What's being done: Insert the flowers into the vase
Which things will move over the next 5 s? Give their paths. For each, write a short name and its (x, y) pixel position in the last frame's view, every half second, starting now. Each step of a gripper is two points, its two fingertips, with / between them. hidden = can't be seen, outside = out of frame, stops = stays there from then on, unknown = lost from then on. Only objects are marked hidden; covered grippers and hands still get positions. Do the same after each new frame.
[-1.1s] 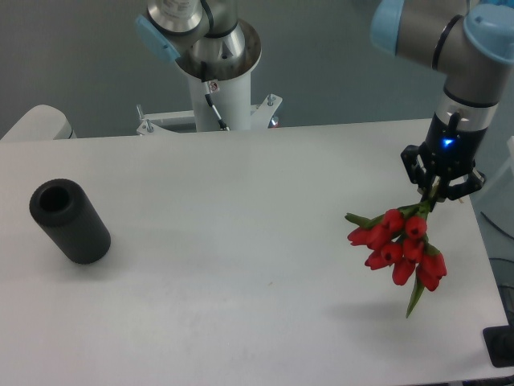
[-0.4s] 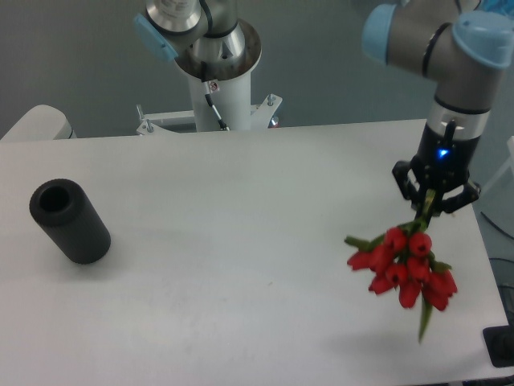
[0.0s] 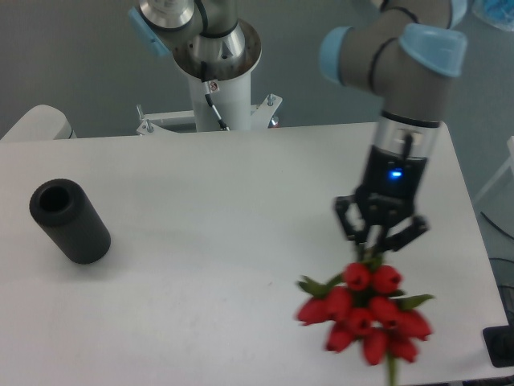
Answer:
red tulip bouquet: (366, 312) (145, 261) (10, 161) (20, 173) (30, 185) (36, 193) (23, 187) (11, 181) (7, 179) (9, 186) (11, 196)
gripper: (370, 271)/(368, 270) (176, 241)/(175, 241) (22, 158)/(22, 158) outside outside outside outside (6, 186)/(6, 186) (19, 183)/(19, 183) (22, 191)/(21, 190) (26, 204)/(25, 199)

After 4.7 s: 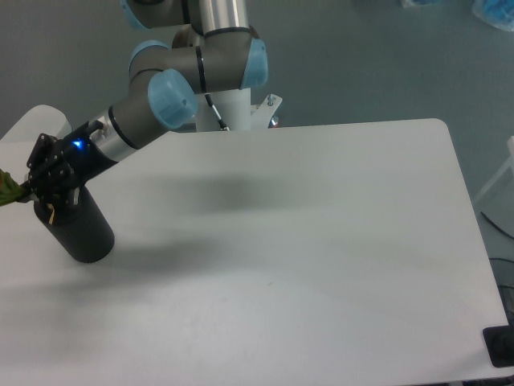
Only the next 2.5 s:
red tulip bouquet: (10, 190) (12, 199) (22, 187) (27, 179) stops
gripper: (22, 196)/(22, 195) (31, 209)/(25, 193) (54, 221)/(35, 176) (102, 214)/(76, 173) (175, 219)/(143, 186) (367, 238)/(320, 218)

